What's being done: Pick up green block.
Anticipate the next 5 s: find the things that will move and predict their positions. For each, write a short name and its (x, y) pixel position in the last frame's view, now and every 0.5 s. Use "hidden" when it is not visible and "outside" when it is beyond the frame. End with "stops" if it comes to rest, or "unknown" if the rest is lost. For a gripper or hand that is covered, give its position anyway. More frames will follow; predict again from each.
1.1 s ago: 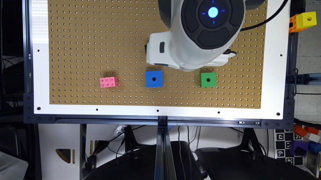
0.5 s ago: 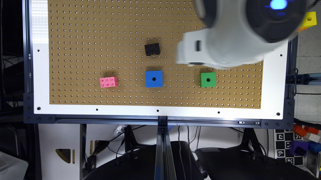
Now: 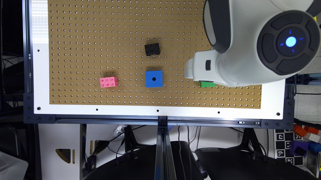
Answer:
gripper: (213, 76) (210, 76) (207, 77) (206, 79) (210, 79) (211, 78) (211, 83) (210, 84) (209, 83) (212, 83) (215, 82)

